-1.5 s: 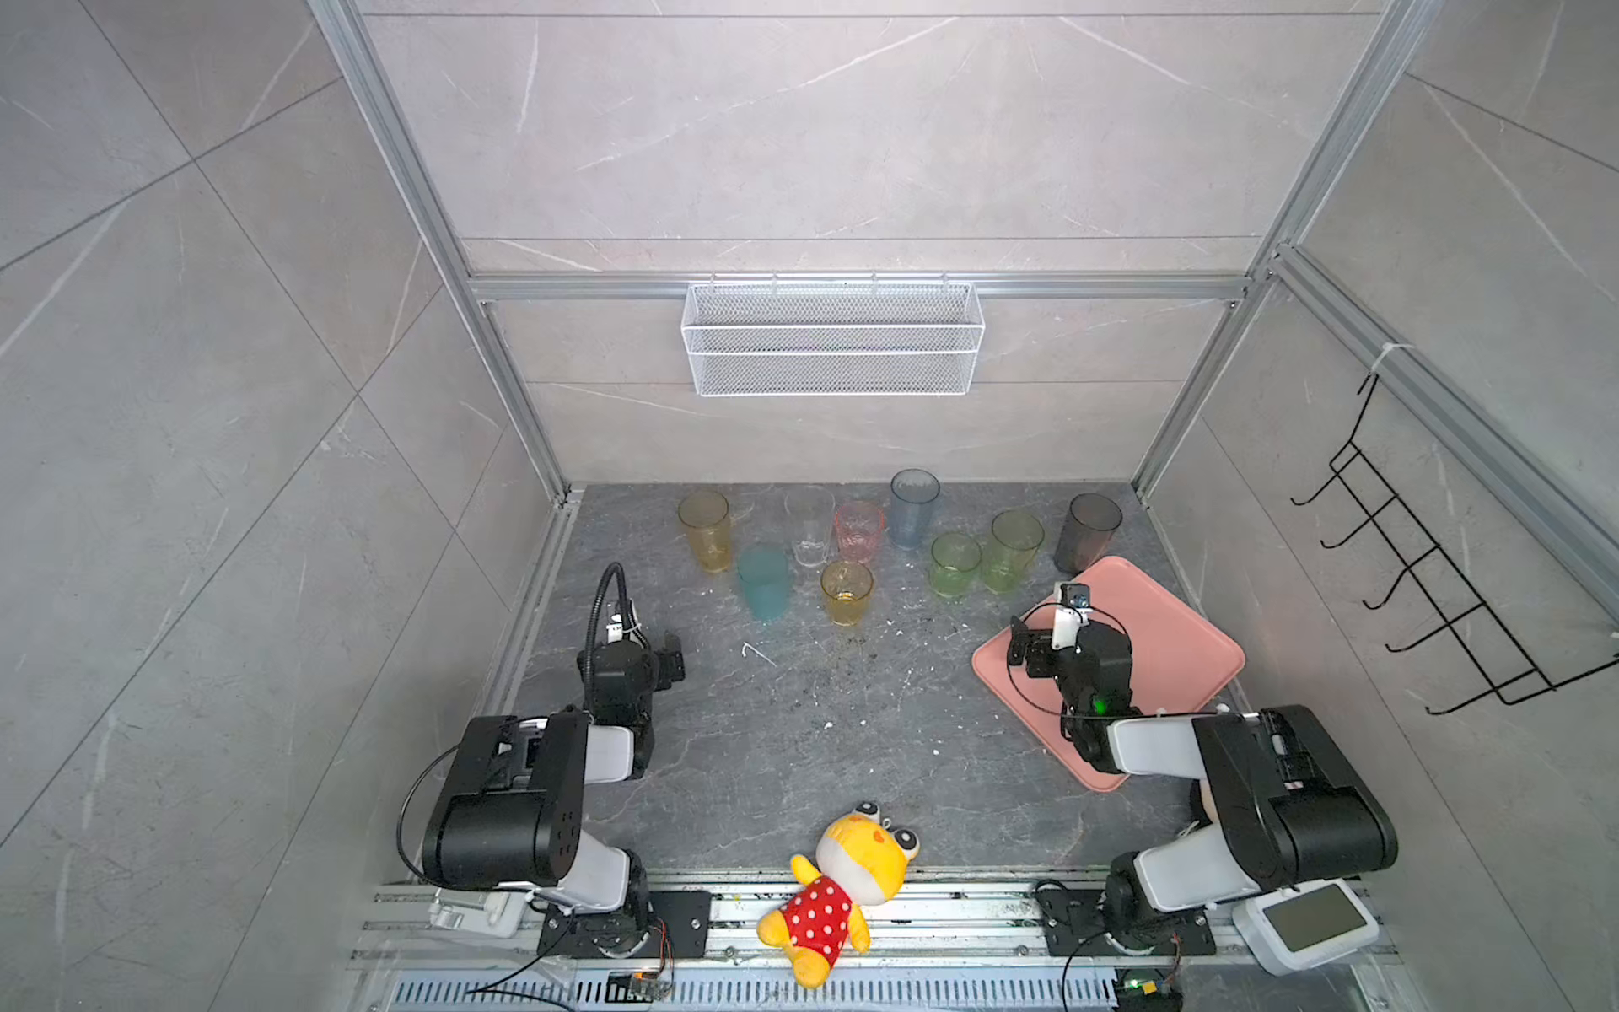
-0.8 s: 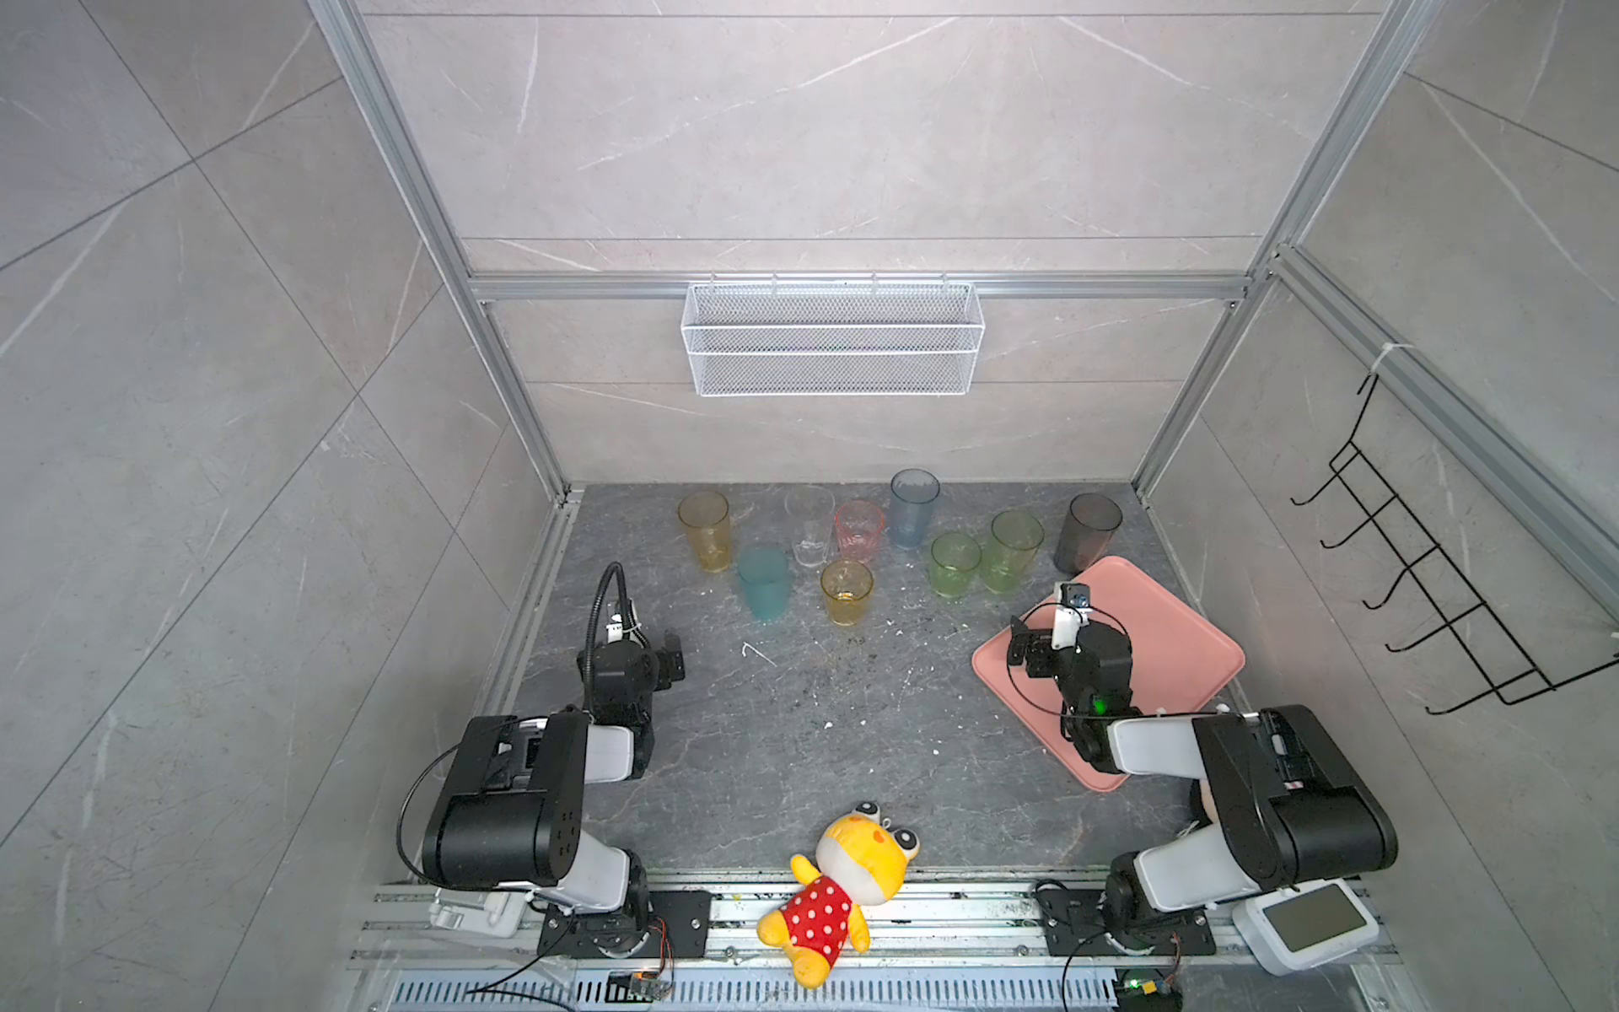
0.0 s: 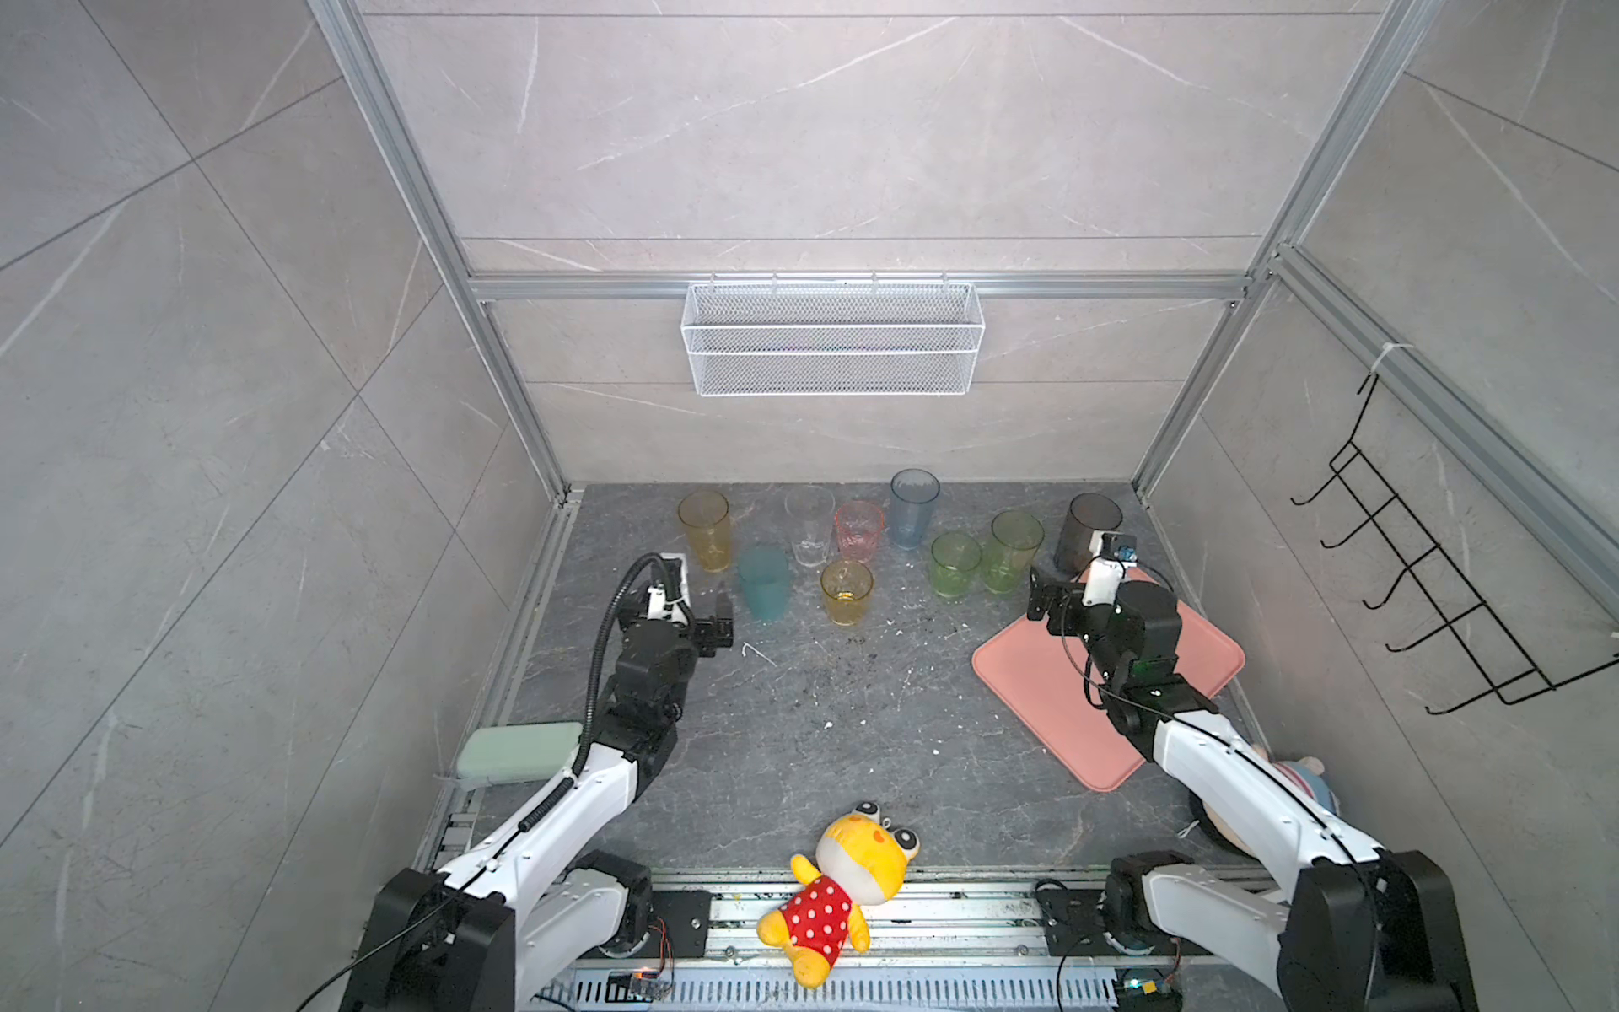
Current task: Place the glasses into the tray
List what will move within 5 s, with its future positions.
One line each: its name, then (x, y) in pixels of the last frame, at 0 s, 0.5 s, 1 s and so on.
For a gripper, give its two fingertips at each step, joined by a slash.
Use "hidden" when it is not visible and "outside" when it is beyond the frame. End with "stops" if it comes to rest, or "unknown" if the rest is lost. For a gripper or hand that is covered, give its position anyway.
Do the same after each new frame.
pink tray: (1108, 673) (1108, 673) (1108, 673) (1108, 673) (1108, 673) (1106, 675) (1099, 682) (1074, 704) (1061, 708) stops
robot's left gripper: (652, 580)/(721, 584) (825, 561)/(889, 582) (915, 623)/(976, 636) (966, 654)/(1028, 674) (967, 678)/(1024, 697) (976, 685)/(1015, 698) (970, 686)/(992, 692) (937, 680)/(947, 682) (907, 682)/(933, 686) (930, 717)/(962, 723) (927, 724)/(952, 728)
robot's right gripper: (1032, 569)/(1095, 572) (1007, 571)/(1052, 582) (1034, 592)/(1082, 623) (1060, 607)/(1108, 648) (1060, 608)/(1107, 650) (1056, 611)/(1104, 653) (1051, 614)/(1099, 655) (1044, 616)/(1091, 656) stops

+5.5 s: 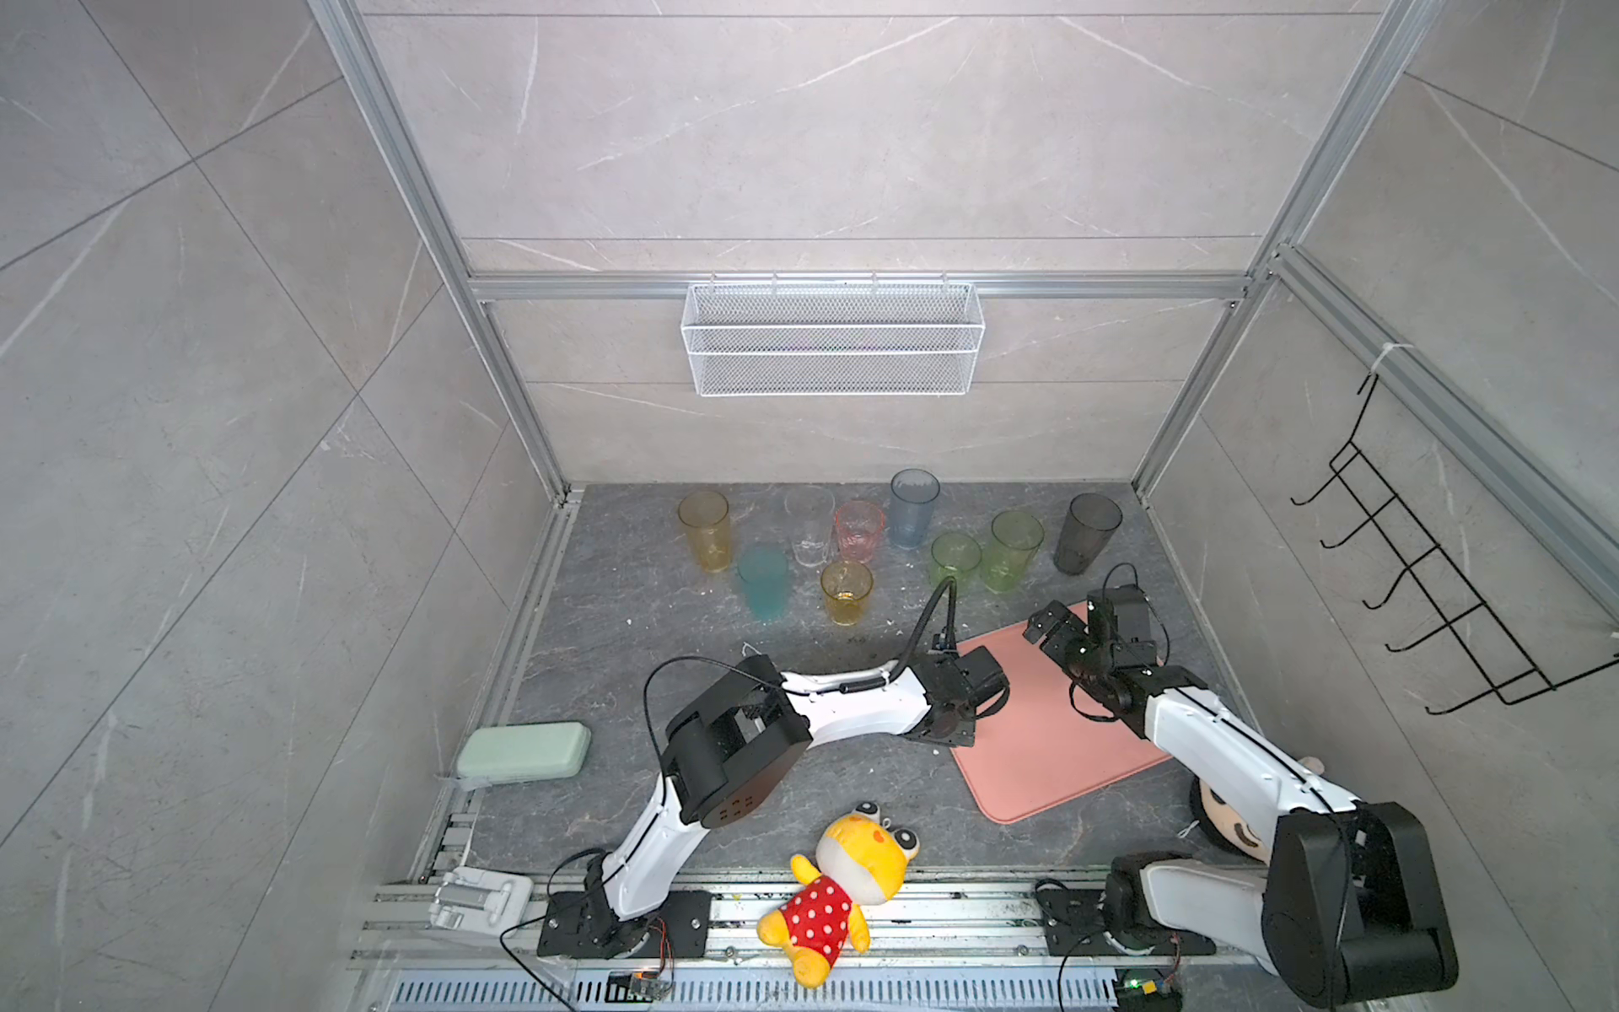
pink tray: (1060, 708) (1035, 734) (965, 727) (908, 724) (876, 720) (863, 719) stops
robot's left gripper: (936, 723)/(948, 724) (897, 705)/(901, 706) (832, 691)/(834, 691) (780, 700)/(782, 700) (734, 701)/(736, 701) (728, 701)/(741, 701) (710, 660)/(744, 658) (640, 605)/(693, 584) (647, 568)/(695, 541) (651, 521)/(686, 498) (672, 518)/(686, 509)
robot's right gripper: (1032, 619)/(1078, 658) (1031, 619)/(1077, 658) (1030, 619)/(1076, 658) (1029, 621)/(1075, 659) (1028, 621)/(1073, 660) (1027, 621)/(1073, 659) (1018, 604)/(1061, 638) (969, 601)/(1010, 620) (909, 626)/(951, 627) (886, 627)/(931, 624) (885, 632)/(932, 628)

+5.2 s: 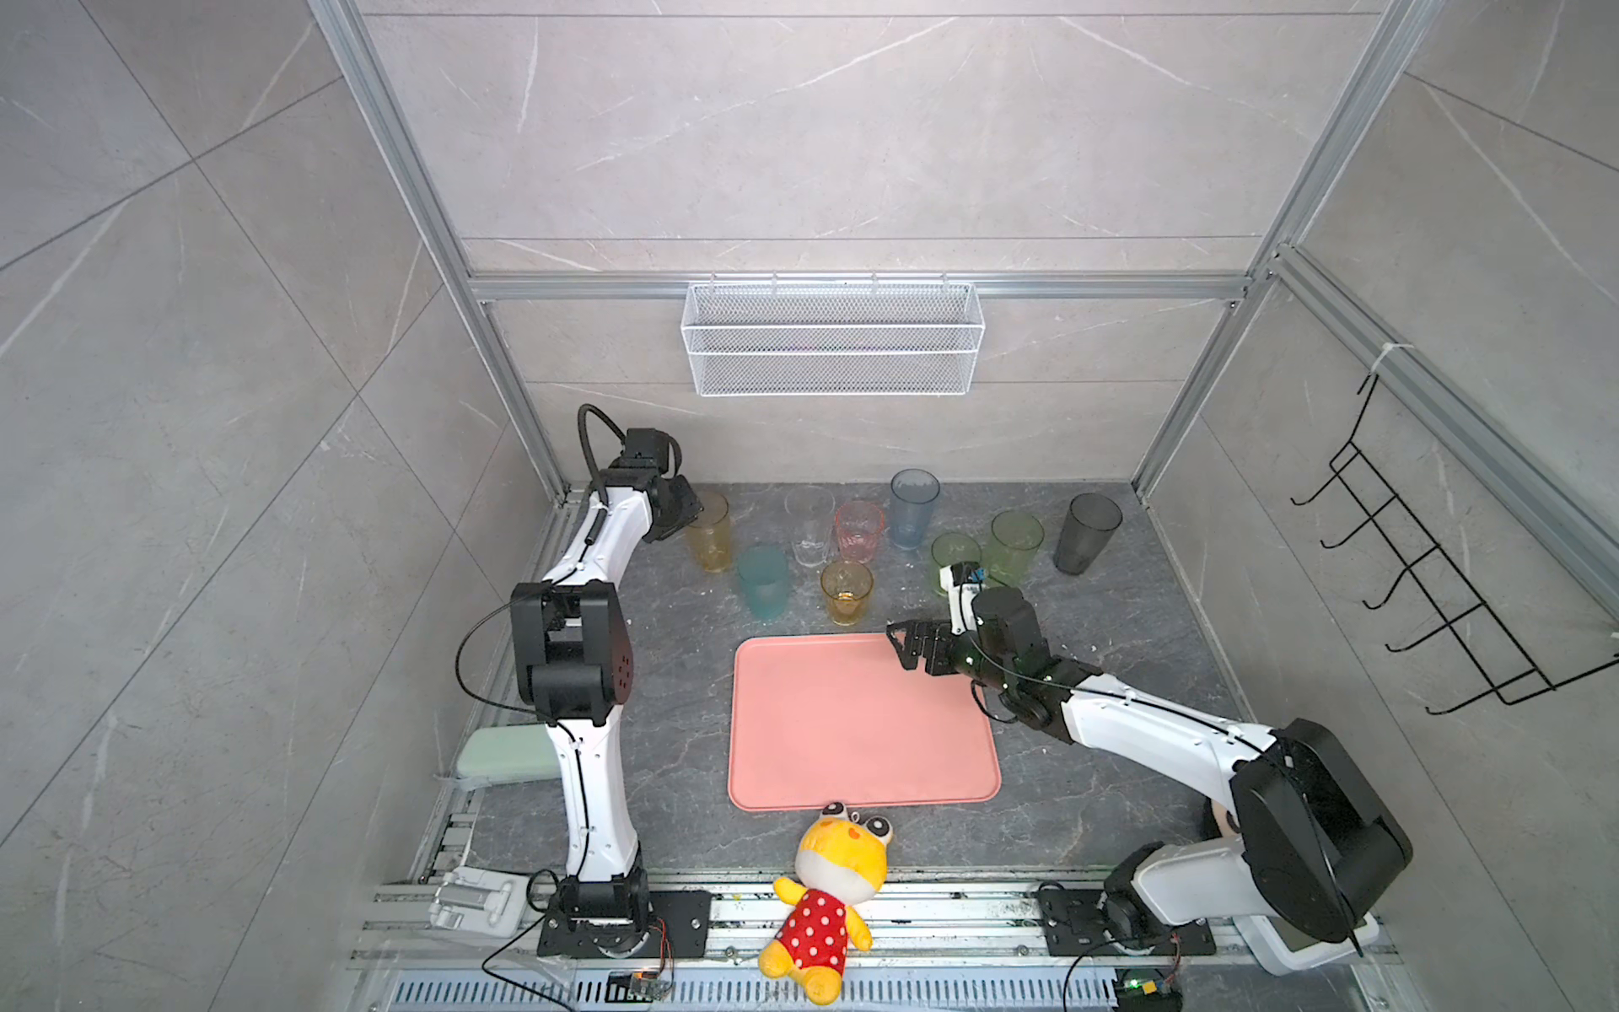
tall amber glass: (706, 529) (709, 523) (706, 505) (695, 497) (697, 538) (712, 600) (741, 637) (755, 634) (763, 637) stops
robot's left gripper: (676, 518)/(687, 511) (680, 516)/(684, 514) (678, 521)/(681, 519) (657, 492)/(660, 491) (651, 548)/(654, 546) (672, 613)/(676, 612) (712, 627)/(716, 626) (730, 615)/(733, 615) (736, 621)/(739, 621) stops

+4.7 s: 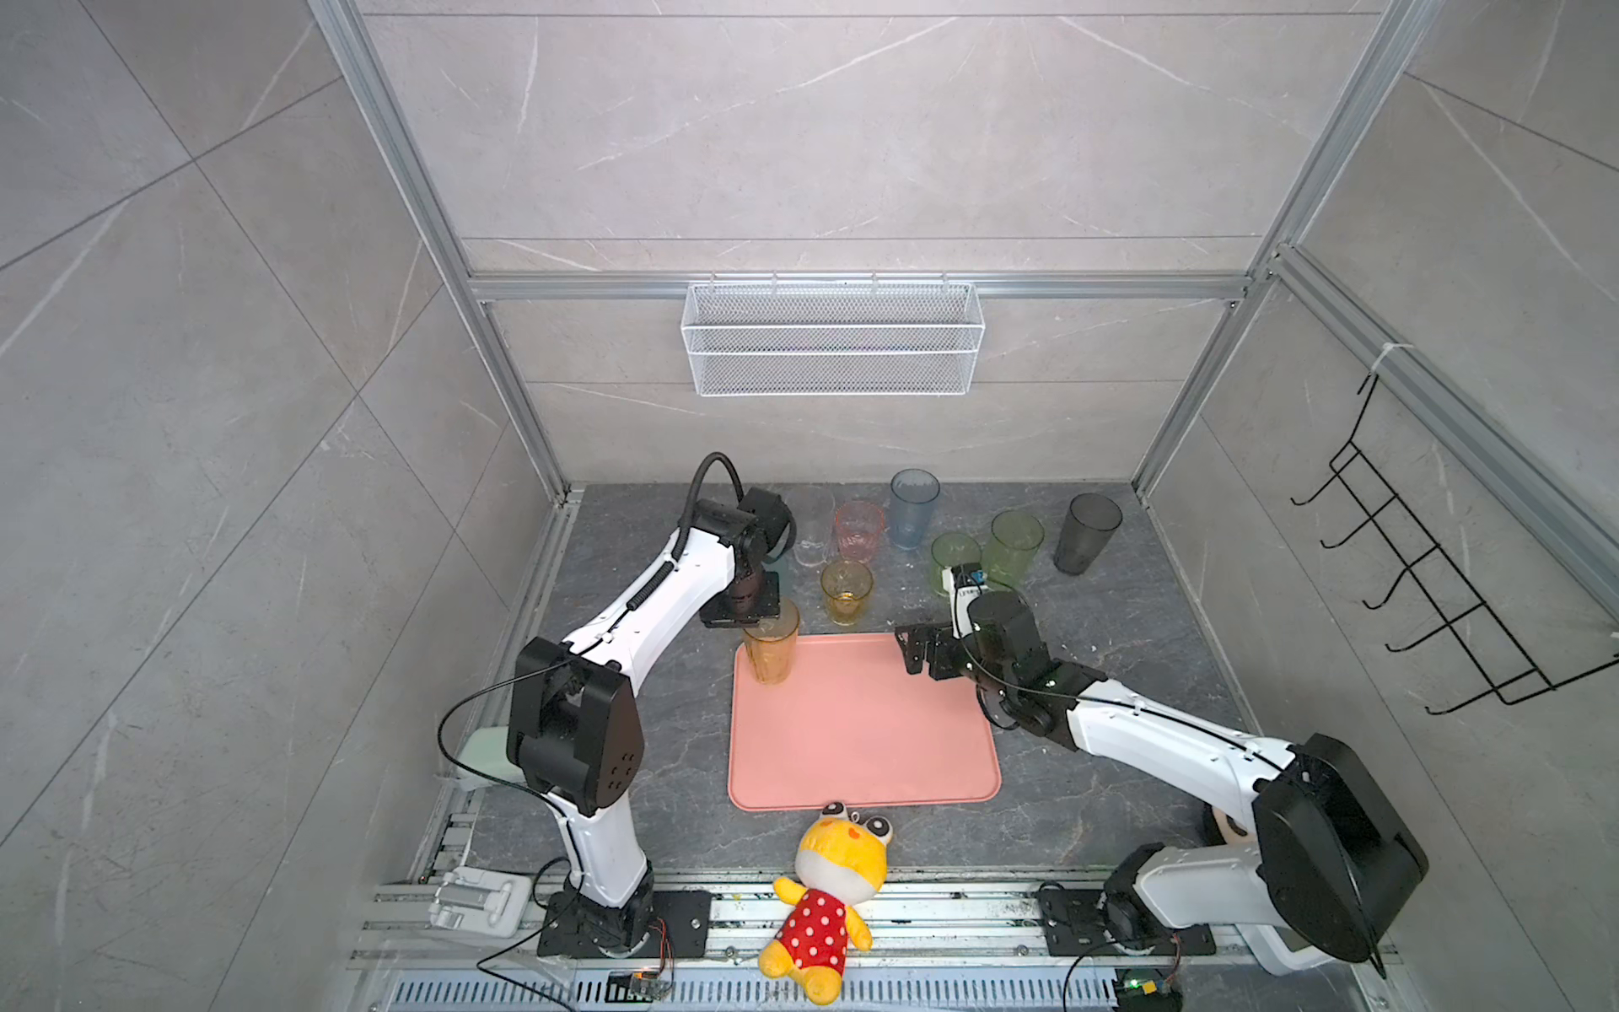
tall clear glass: (809, 526) (809, 526) (809, 526) (809, 526) (809, 526) (809, 526) (809, 526) (808, 526) (806, 522) (796, 511) (766, 489)
robot's left gripper: (742, 623)/(745, 622) (738, 623)/(752, 622) (727, 608)/(759, 606) (729, 527)/(767, 520) (759, 509)/(794, 502) (772, 510)/(805, 502) (779, 513)/(806, 505) (784, 512)/(799, 507) (785, 521)/(793, 518) (779, 523)/(782, 522) (740, 490)/(744, 488)

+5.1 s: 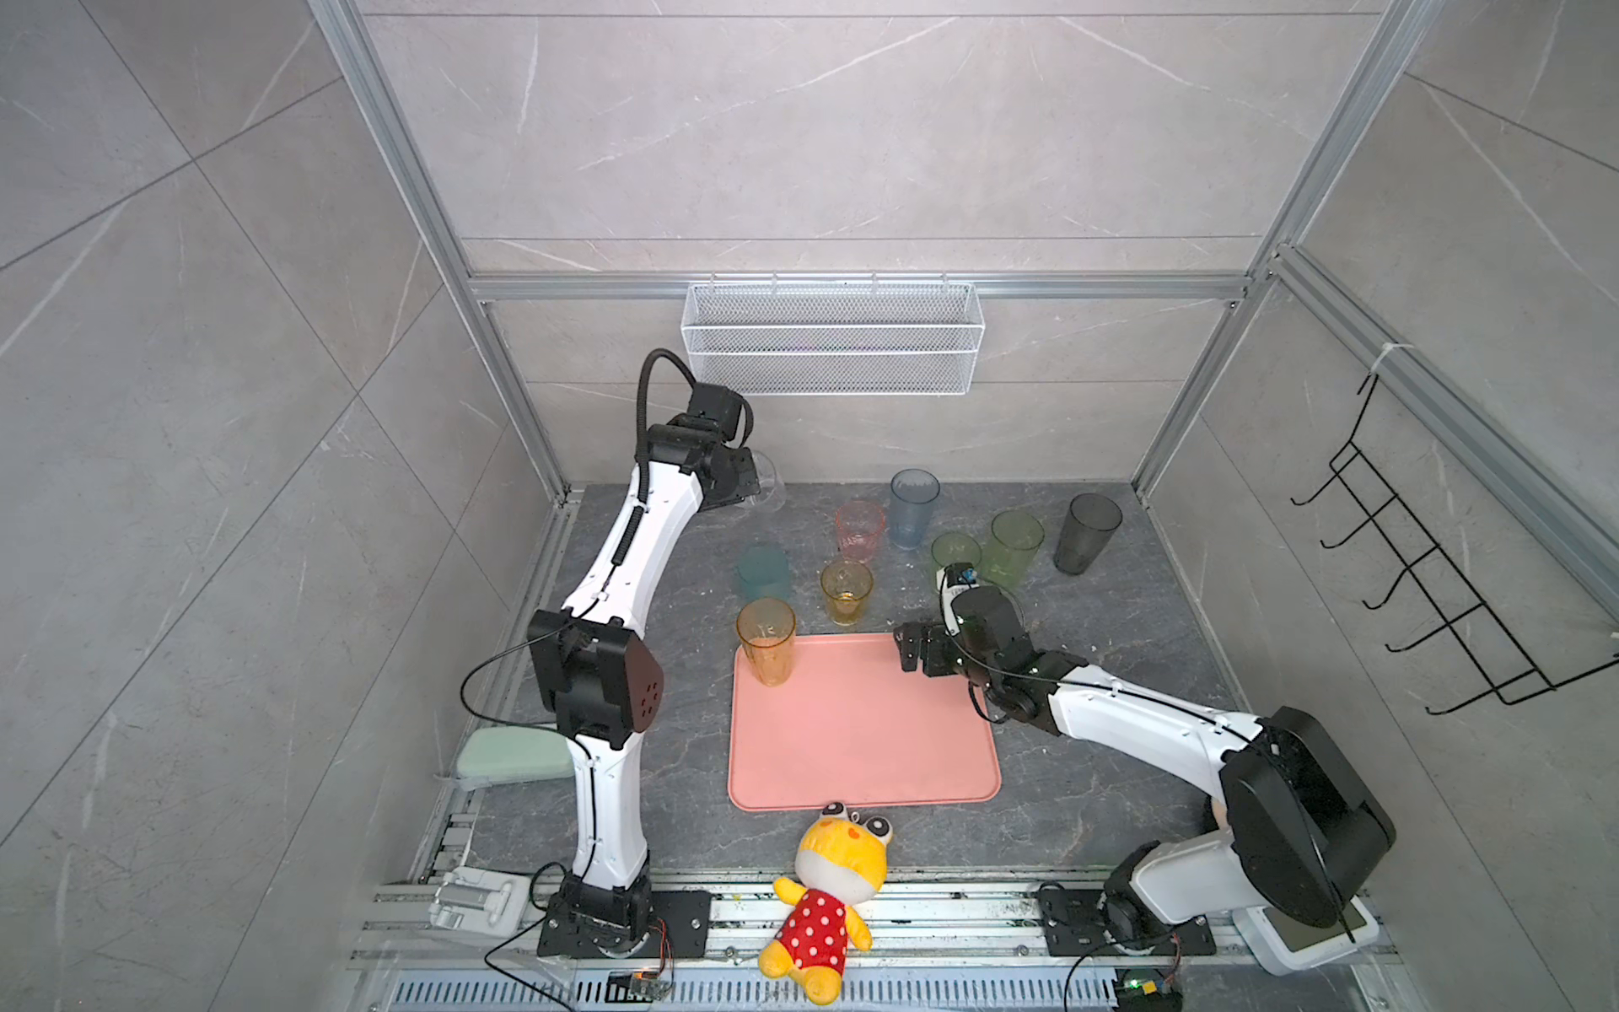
tall clear glass: (756, 483) (706, 524) (688, 620) (715, 705) (741, 699) (763, 694) stops
robot's left gripper: (729, 488)/(734, 487) (672, 533)/(678, 533) (646, 626)/(652, 625) (683, 708)/(689, 708) (714, 698)/(719, 698) (733, 690)/(739, 690) (737, 690)/(742, 690) (739, 689)/(744, 689) (735, 689)/(745, 689) (727, 682)/(748, 682) (711, 623)/(751, 621)

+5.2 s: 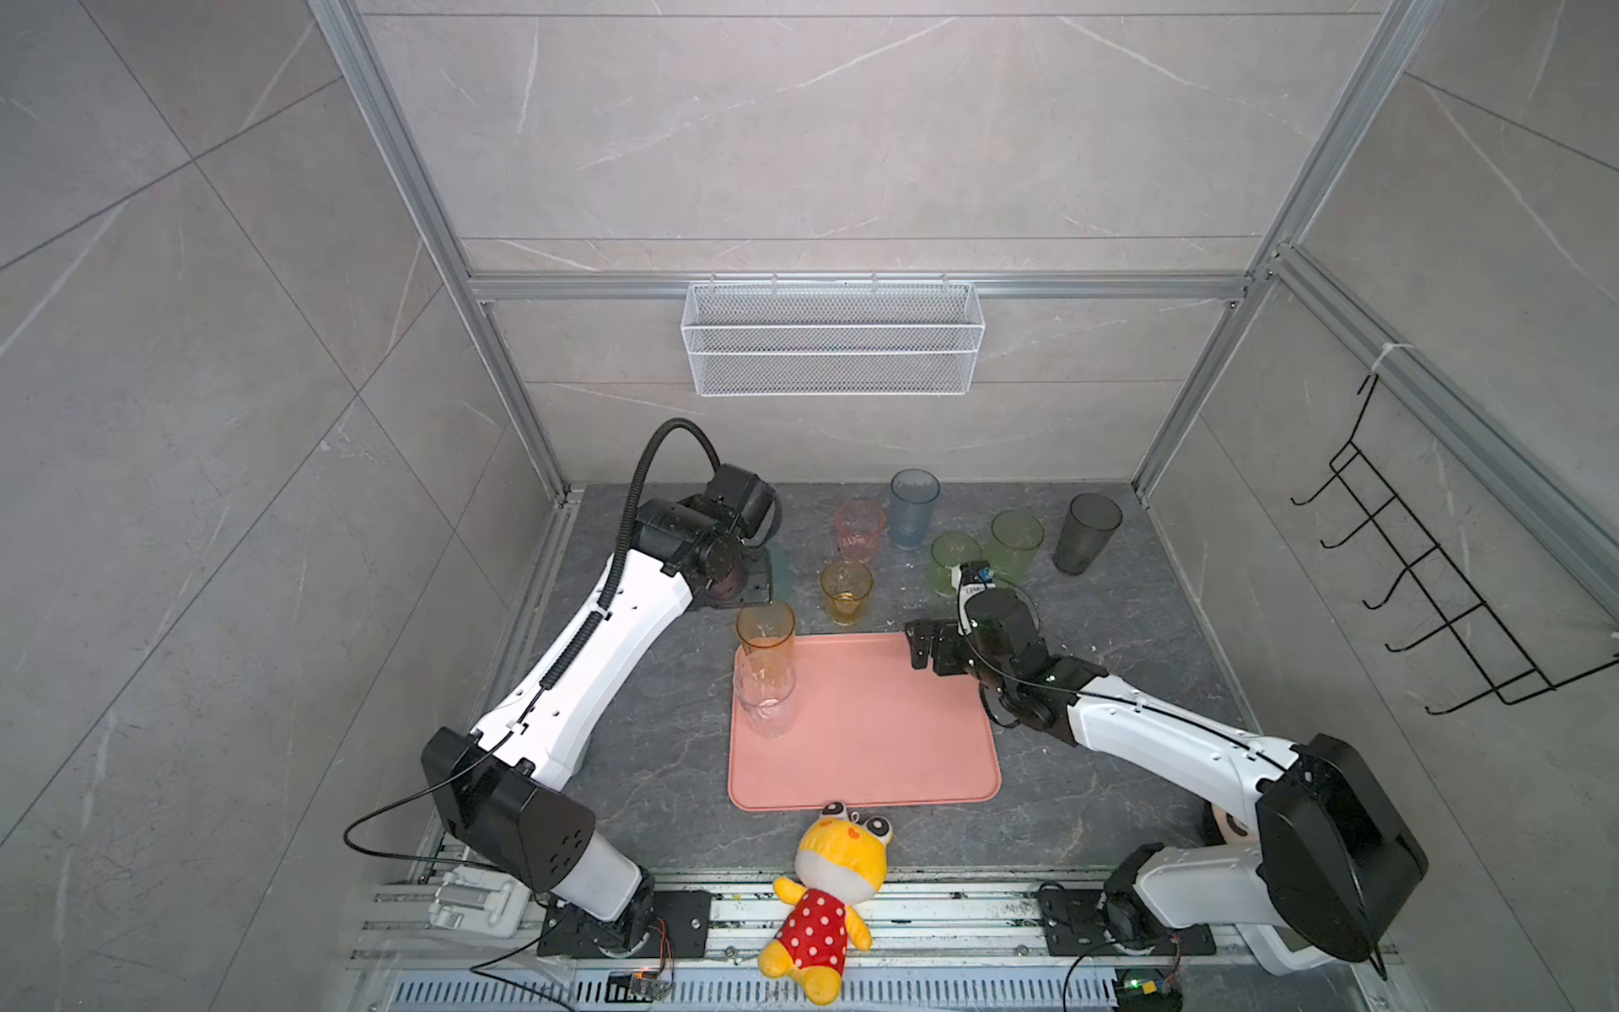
tall blue glass: (913, 506) (913, 506) (913, 506) (913, 506) (913, 506) (913, 506) (910, 509) (908, 509) (908, 502) (908, 486) (895, 473)
robot's left gripper: (710, 591)/(757, 587) (742, 528)/(808, 517) (798, 498)/(857, 484) (846, 493)/(892, 482) (875, 494)/(912, 482) (885, 495)/(909, 487) (889, 494)/(904, 488) (890, 500)/(899, 498) (891, 505)/(895, 504) (892, 488)/(896, 487) (865, 477)/(869, 475)

